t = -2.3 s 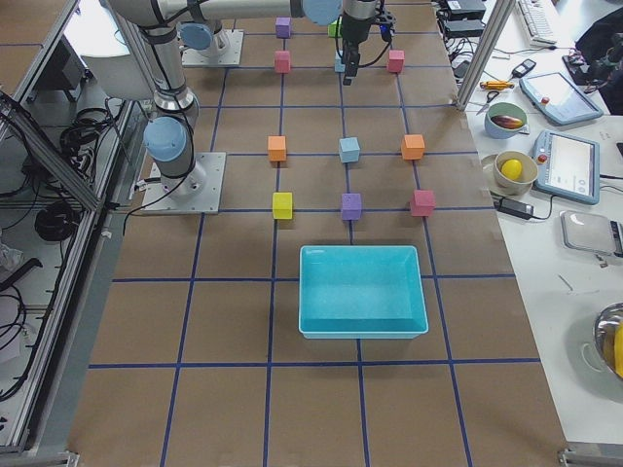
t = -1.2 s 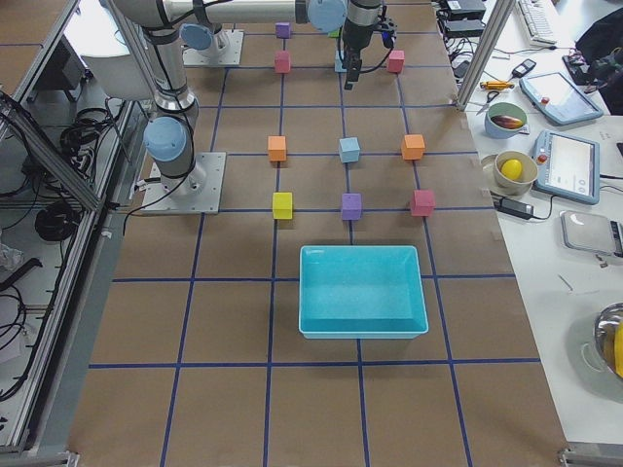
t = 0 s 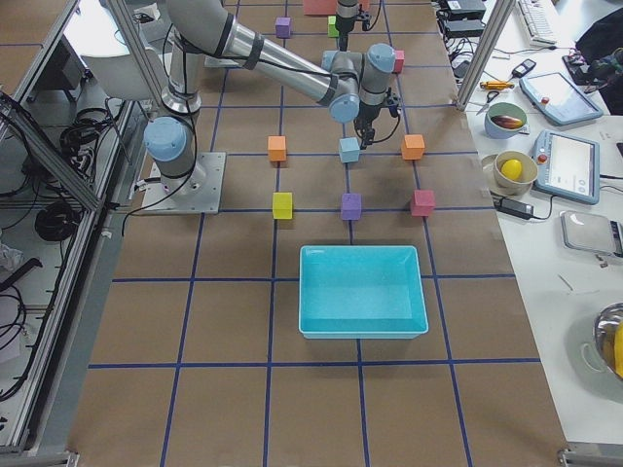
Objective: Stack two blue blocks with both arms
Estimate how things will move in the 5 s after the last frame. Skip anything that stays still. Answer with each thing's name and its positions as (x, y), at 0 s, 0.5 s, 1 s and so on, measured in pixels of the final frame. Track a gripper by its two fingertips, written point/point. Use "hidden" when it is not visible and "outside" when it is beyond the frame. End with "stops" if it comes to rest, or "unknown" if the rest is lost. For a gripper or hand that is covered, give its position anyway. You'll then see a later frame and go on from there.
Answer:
light blue block: (349, 150) (350, 147) (351, 144) (350, 140) (332, 125) (315, 111) (301, 99) stops
right gripper: (363, 149)/(363, 138) (360, 147)/(360, 137) (356, 146)/(356, 137) (351, 143)/(351, 135) (334, 129)/(334, 120) (316, 114)/(316, 106) (303, 102)/(303, 94) (302, 103)/(302, 95) (303, 103)/(303, 95) (315, 105)/(315, 96) (328, 106)/(328, 96)

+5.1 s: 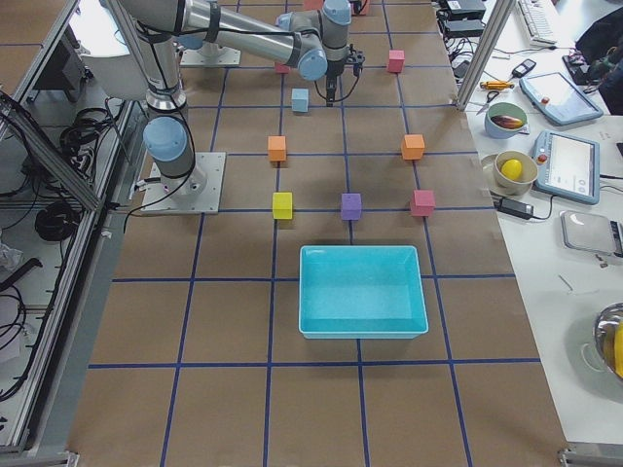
light blue block: hidden (313, 70) (309, 75) (304, 81) (301, 86) stops
right gripper: (329, 106)/(329, 96) (346, 96)/(346, 87) (347, 92)/(347, 83) (345, 90)/(345, 81) (343, 87)/(343, 79) stops
left gripper: (333, 55)/(333, 49) (319, 72)/(319, 65) (313, 80)/(313, 72) (308, 87)/(308, 79) (304, 92)/(304, 84) (304, 92)/(304, 84) (304, 92)/(304, 84) (306, 90)/(306, 82) (310, 81)/(310, 72) (322, 52)/(322, 44) (330, 49)/(330, 42)

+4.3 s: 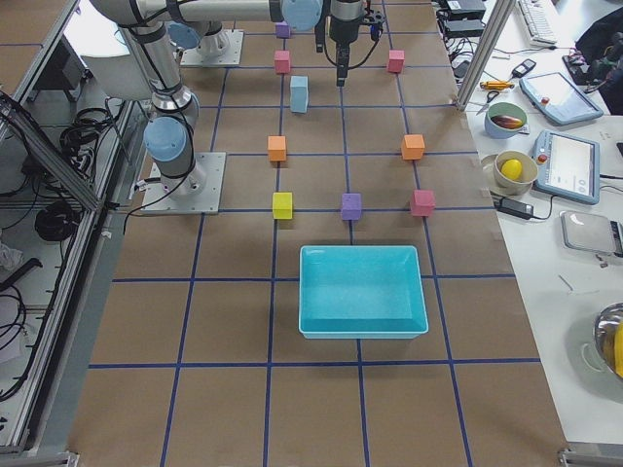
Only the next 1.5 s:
left gripper: (319, 53)/(319, 45) (327, 50)/(327, 43) (335, 48)/(335, 41) (342, 46)/(342, 39)

